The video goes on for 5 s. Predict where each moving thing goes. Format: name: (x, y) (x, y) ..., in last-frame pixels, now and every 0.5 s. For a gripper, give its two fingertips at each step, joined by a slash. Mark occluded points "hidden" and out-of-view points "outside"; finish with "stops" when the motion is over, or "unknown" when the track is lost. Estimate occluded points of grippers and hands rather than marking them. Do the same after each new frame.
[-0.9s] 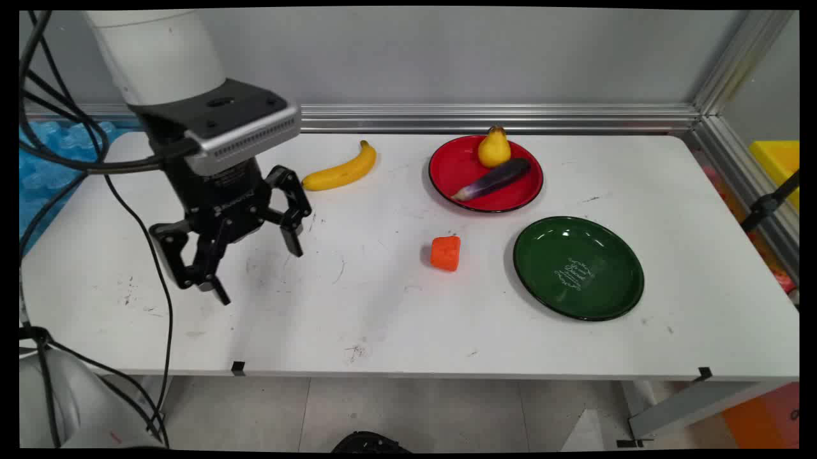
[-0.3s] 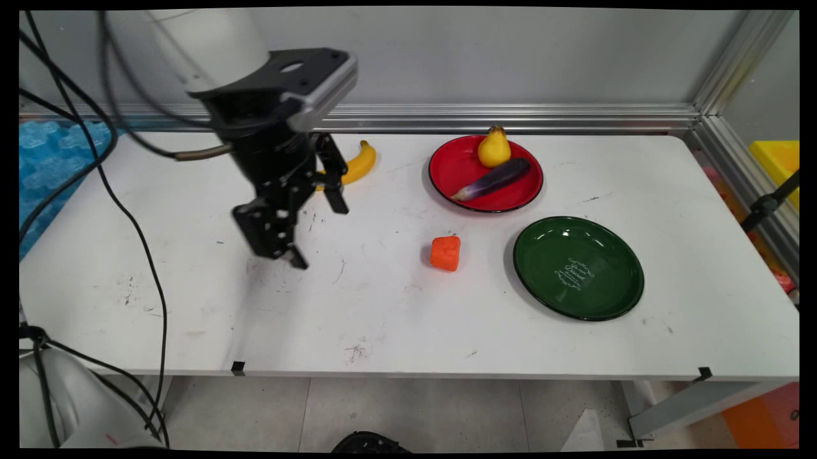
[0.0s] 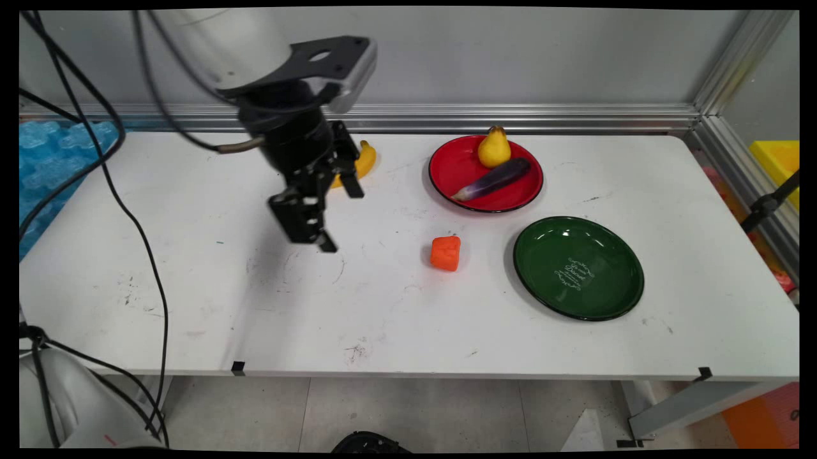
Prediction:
purple eggplant: (494, 180) (494, 180) (494, 180) (494, 180) (494, 180) (494, 180) (494, 180) (497, 172) (500, 162) (504, 152) (497, 183)
black two-finger gripper: (333, 250)/(360, 196) (386, 217)/(389, 167) (434, 181)/(423, 147) (464, 166)/(450, 138) (490, 171)/(476, 145) (505, 184)/(490, 159) (510, 192)/(494, 167) (512, 184)/(499, 162) (515, 172)/(504, 154) (517, 159)/(509, 146) (503, 195)/(497, 177)

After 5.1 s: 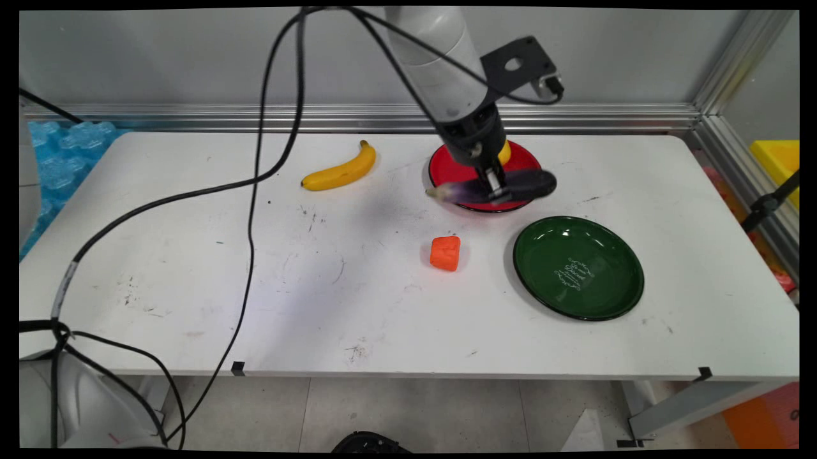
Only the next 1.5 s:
purple eggplant: (495, 187) (471, 234) (452, 267) (448, 286)
black two-finger gripper: (500, 200)/(495, 182) (473, 249)/(470, 229) (454, 286)/(452, 261) (448, 306)/(447, 279)

